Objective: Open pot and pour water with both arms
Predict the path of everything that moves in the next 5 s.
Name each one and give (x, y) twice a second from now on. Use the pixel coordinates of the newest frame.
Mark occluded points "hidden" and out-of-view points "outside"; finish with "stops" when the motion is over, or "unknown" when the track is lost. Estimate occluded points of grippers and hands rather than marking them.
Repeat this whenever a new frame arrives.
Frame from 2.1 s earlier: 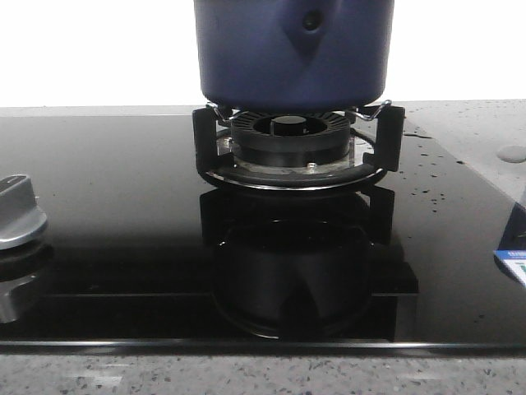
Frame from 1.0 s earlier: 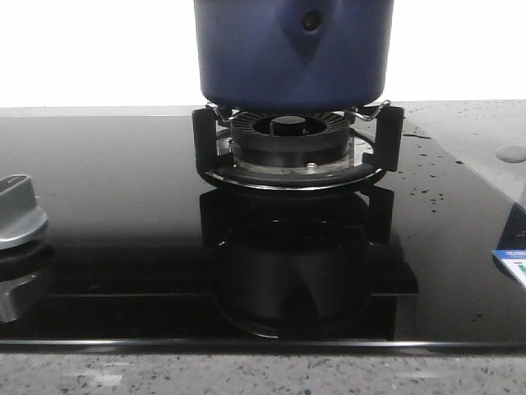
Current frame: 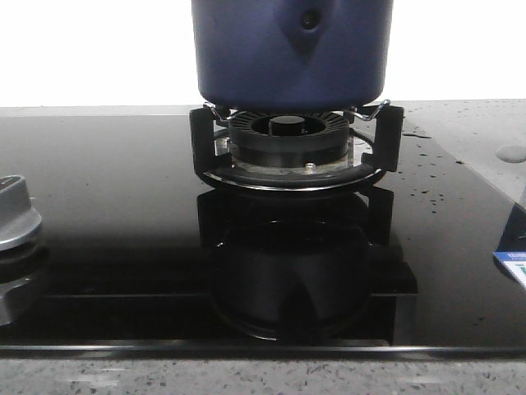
dark blue pot: (293, 53) (293, 53) (293, 53) (293, 53) (293, 53) (293, 53) (293, 53) (295, 53) (303, 53) stops

